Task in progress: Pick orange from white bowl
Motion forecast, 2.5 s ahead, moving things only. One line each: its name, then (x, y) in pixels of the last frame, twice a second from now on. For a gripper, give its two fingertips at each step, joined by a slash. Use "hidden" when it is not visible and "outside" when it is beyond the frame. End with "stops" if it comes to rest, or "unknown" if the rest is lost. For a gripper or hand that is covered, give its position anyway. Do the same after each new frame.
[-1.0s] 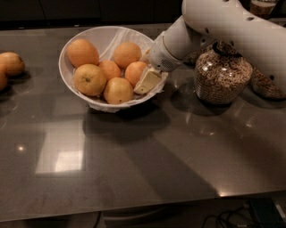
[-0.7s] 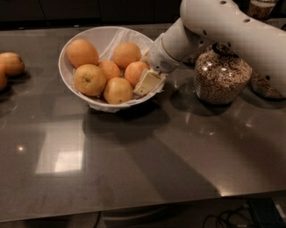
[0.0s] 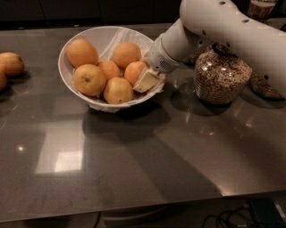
bright orange: (136, 73) (136, 72) (135, 71) (137, 70) (138, 66) (138, 55)
round orange: (127, 55) (127, 55) (126, 55) (129, 59) (131, 63) (137, 75)
robot gripper: (136, 90)/(133, 71) (136, 88)/(133, 69) (135, 86)/(132, 67) (137, 85)/(134, 63) (138, 82)/(134, 57) (139, 73)/(135, 45)

